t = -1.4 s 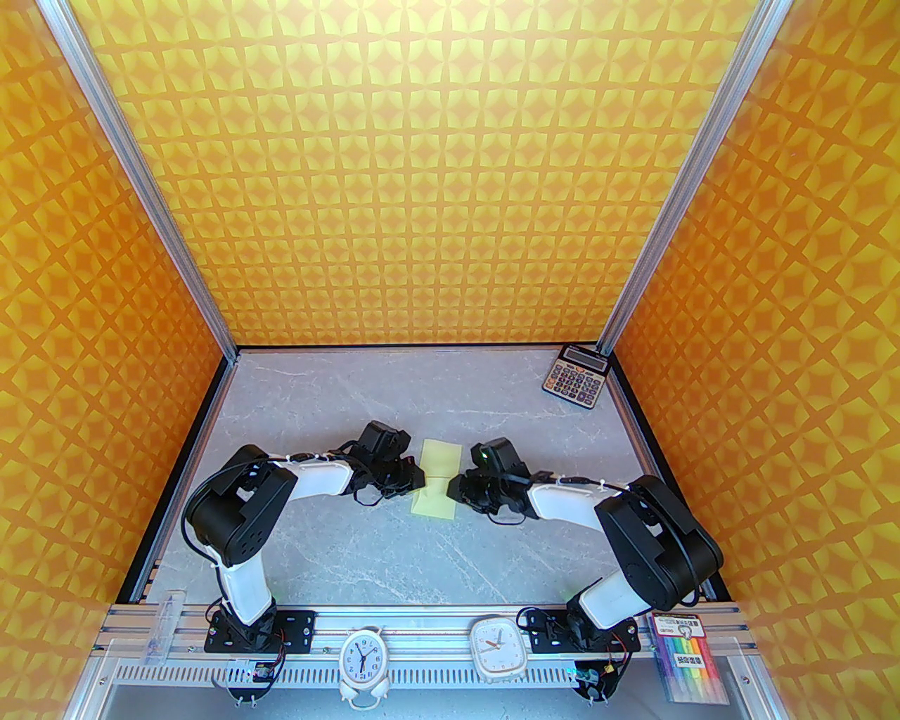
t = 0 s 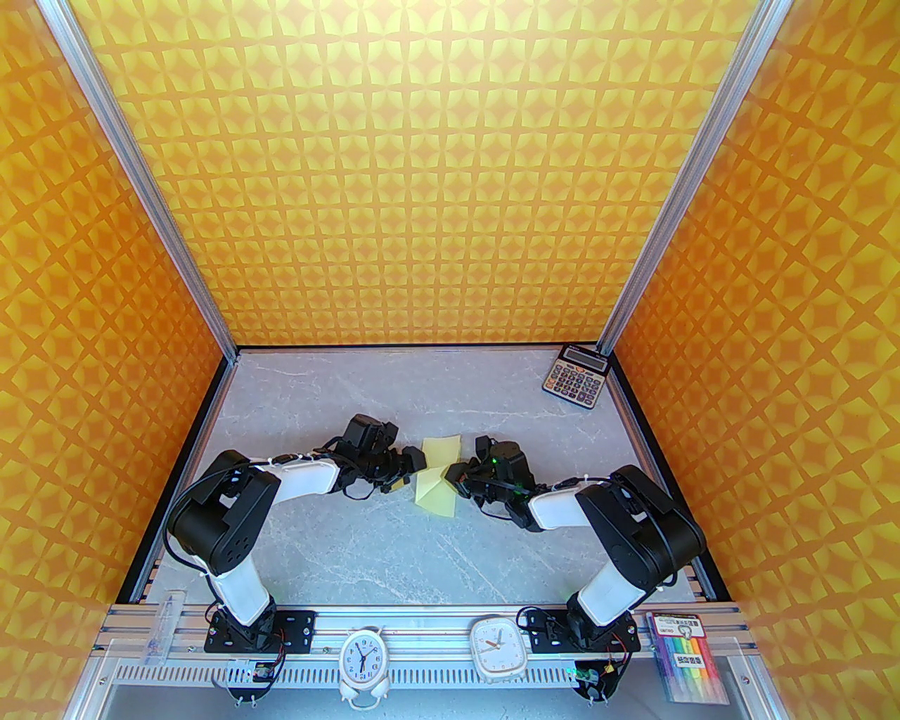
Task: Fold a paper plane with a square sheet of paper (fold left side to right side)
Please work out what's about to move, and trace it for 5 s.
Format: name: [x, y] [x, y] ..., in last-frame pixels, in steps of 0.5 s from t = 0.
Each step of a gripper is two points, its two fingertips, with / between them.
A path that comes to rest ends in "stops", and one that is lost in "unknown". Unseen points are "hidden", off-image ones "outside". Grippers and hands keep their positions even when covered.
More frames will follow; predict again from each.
yellow paper sheet: [439, 475] [440, 473] [441, 471] [425, 450] [397, 430] [380, 454] [397, 472] stops
left gripper: [425, 463]/[405, 485] [425, 467]/[410, 487] [425, 472]/[414, 489] [412, 458]/[406, 469] [408, 436]/[403, 445] [464, 440]/[452, 456] [472, 456]/[458, 471] [413, 480]/[395, 494] [390, 489]/[370, 503] stops
right gripper: [446, 477]/[460, 494] [448, 474]/[462, 494] [450, 472]/[465, 495] [460, 462]/[474, 481] [476, 451]/[489, 464] [493, 455]/[505, 469] [484, 465]/[496, 478] [431, 475]/[436, 482] [409, 480]/[412, 484] stops

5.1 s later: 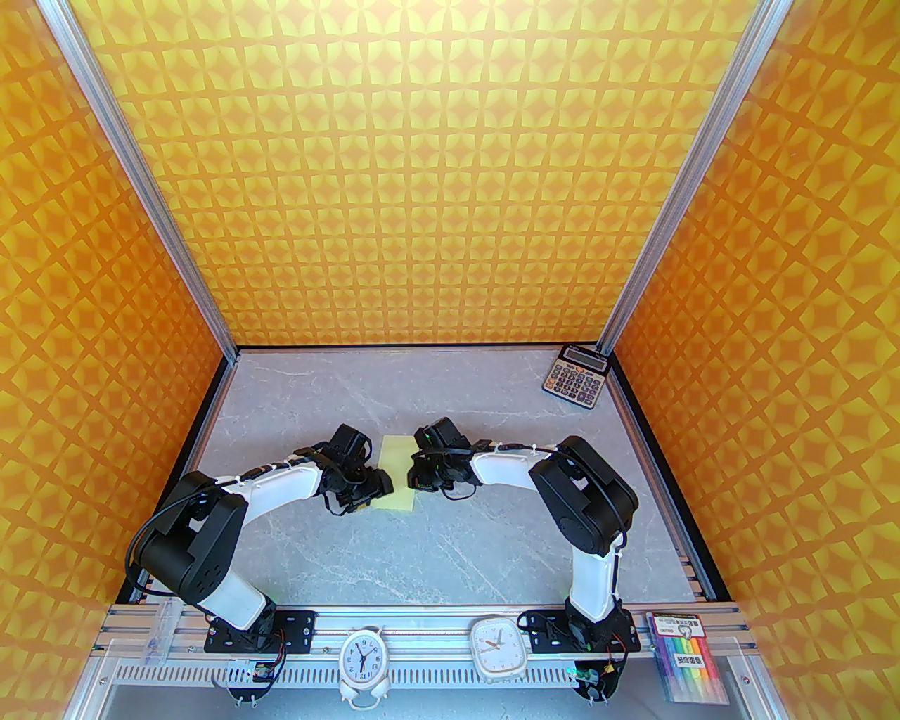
yellow paper sheet: [397, 472] [397, 472] [409, 465] stops
left gripper: [392, 489]/[370, 503] [377, 501]/[373, 503] [388, 471]/[385, 474] [401, 473]/[395, 478] [411, 474]/[402, 482] [413, 472]/[399, 484] [417, 470]/[400, 484] [423, 460]/[398, 482] [410, 457]/[381, 480] [395, 467]/[367, 488] [404, 466]/[377, 486]
right gripper: [408, 484]/[411, 487] [408, 484]/[411, 487] [412, 487]/[413, 489] [418, 490]/[420, 496] stops

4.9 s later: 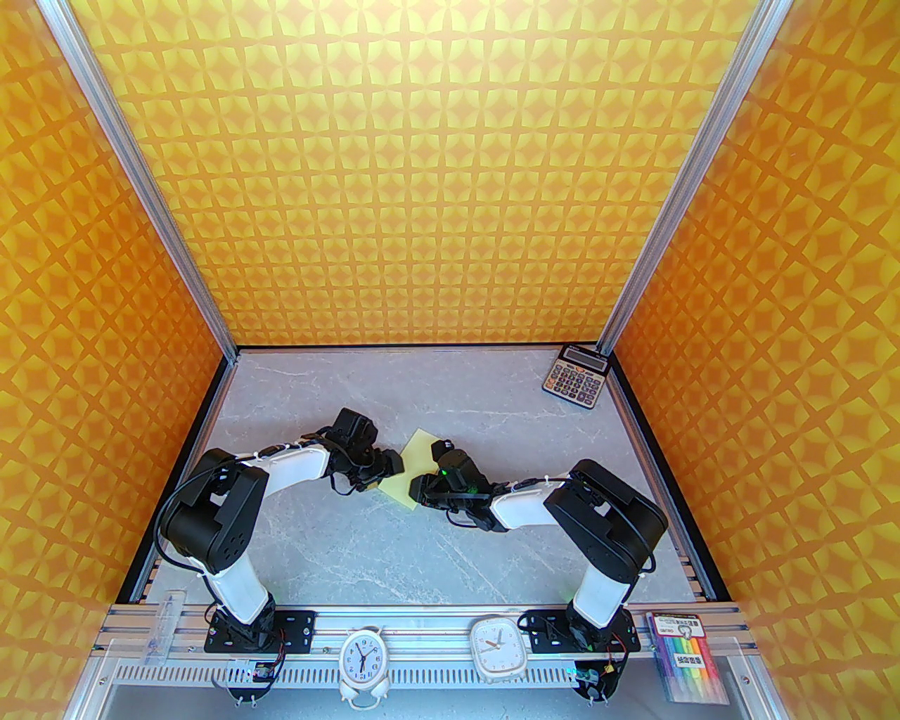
left gripper: [402, 468]/[374, 488] [412, 459]/[389, 480] [420, 456]/[401, 477] [425, 455]/[405, 478] [426, 454]/[405, 478] [426, 454]/[405, 478] [426, 454]/[405, 478] [423, 454]/[402, 479] stops

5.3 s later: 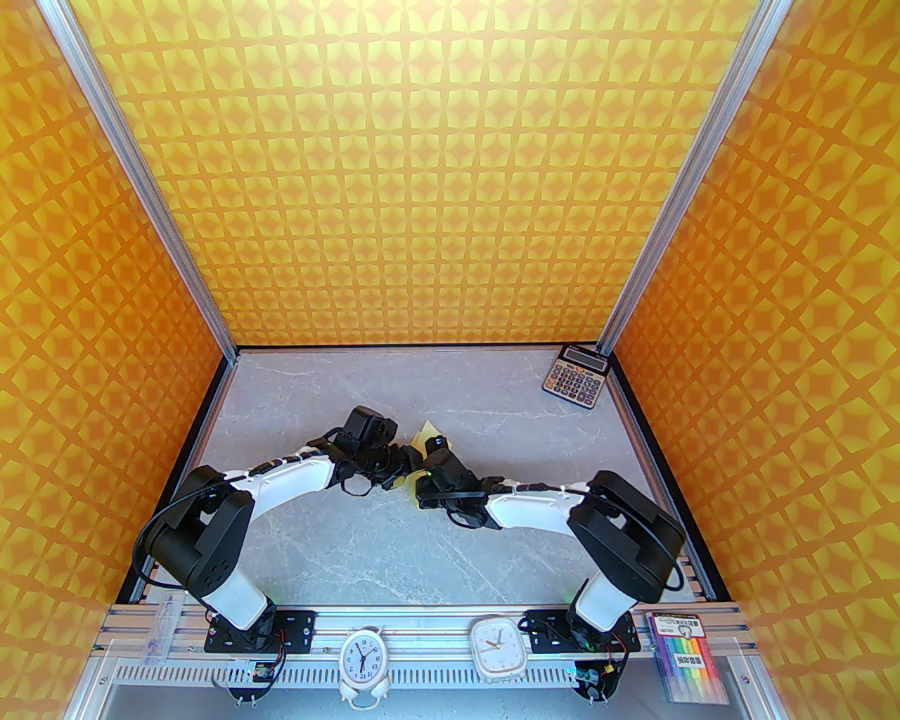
left gripper: [422, 463]/[402, 485] [426, 462]/[405, 485] [429, 462]/[408, 484] [432, 461]/[409, 484] [432, 461]/[409, 484] [428, 459]/[407, 480] [420, 456]/[402, 474] [425, 471]/[408, 485] [426, 485]/[411, 495] stops
right gripper: [418, 496]/[420, 503] [417, 498]/[421, 506] [417, 499]/[422, 508] [412, 500]/[417, 510] [406, 500]/[411, 509] [415, 497]/[419, 505] [430, 490]/[432, 497] [434, 482]/[436, 488] [435, 476]/[437, 482] stops

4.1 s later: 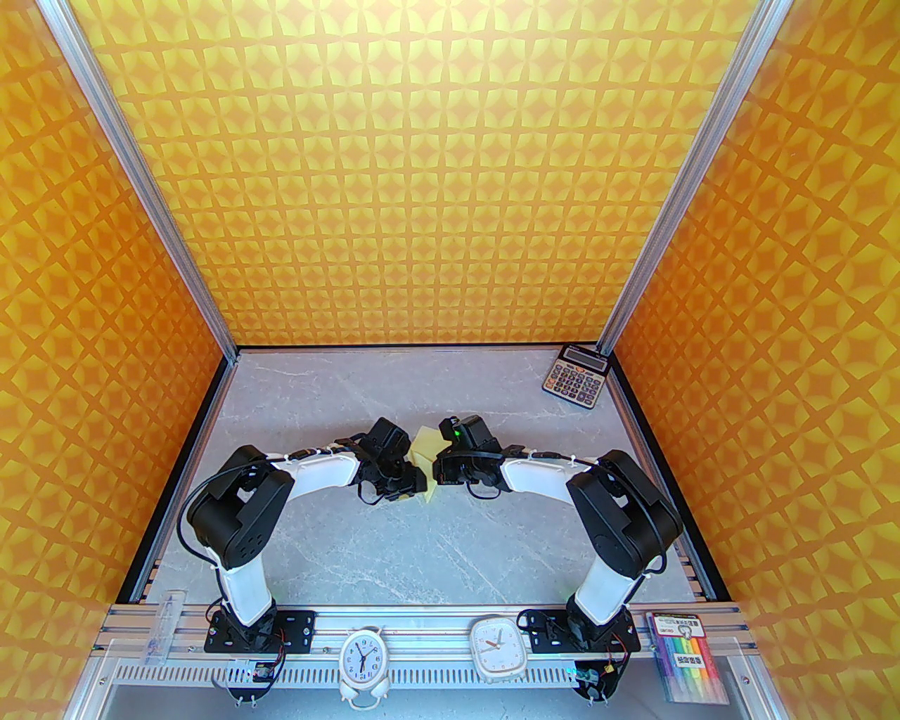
left gripper: [426, 488]/[412, 496] [427, 487]/[413, 495] [428, 486]/[413, 494] [429, 485]/[413, 494] [429, 483]/[414, 493] [430, 482]/[415, 492] [430, 483]/[414, 492] [430, 476]/[415, 484] [430, 468]/[419, 475] [430, 474]/[420, 479] [429, 480]/[422, 484]

